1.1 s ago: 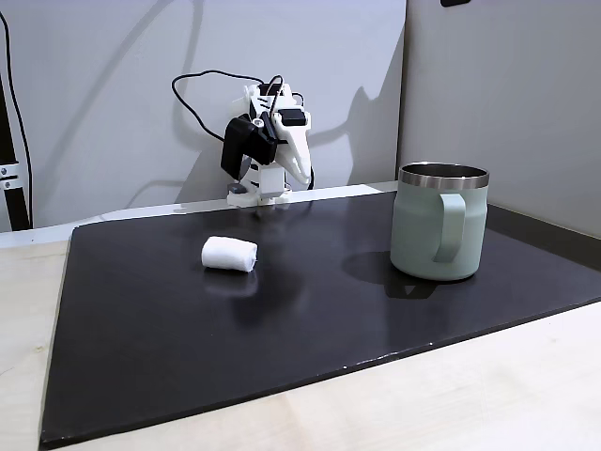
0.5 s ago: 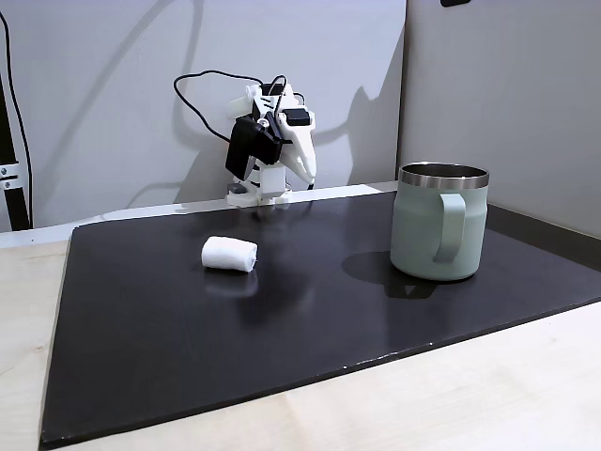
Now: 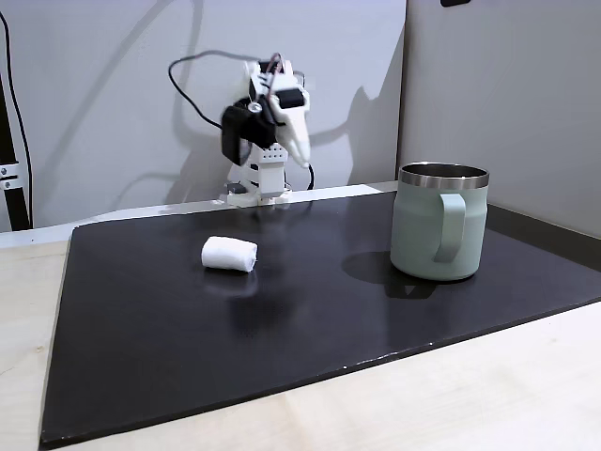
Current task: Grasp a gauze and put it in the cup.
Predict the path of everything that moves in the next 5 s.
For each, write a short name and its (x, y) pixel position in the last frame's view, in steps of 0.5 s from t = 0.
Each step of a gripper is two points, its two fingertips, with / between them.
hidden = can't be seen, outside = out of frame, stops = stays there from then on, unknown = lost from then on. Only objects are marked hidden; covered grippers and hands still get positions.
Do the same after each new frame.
white gauze roll: (229, 254) (229, 254) (229, 254) (229, 254) (229, 254) (254, 219) (297, 160) (339, 101) (403, 85) (439, 122) (465, 136)
white robot gripper: (307, 167)/(302, 165) (276, 193)/(284, 186) (244, 218)/(266, 207) (213, 243)/(248, 227) (215, 265)/(242, 248) (243, 236)/(261, 222) (291, 174)/(296, 164) (338, 112)/(331, 106) (405, 94)/(393, 90) (444, 131)/(430, 126) (471, 145)/(454, 139)

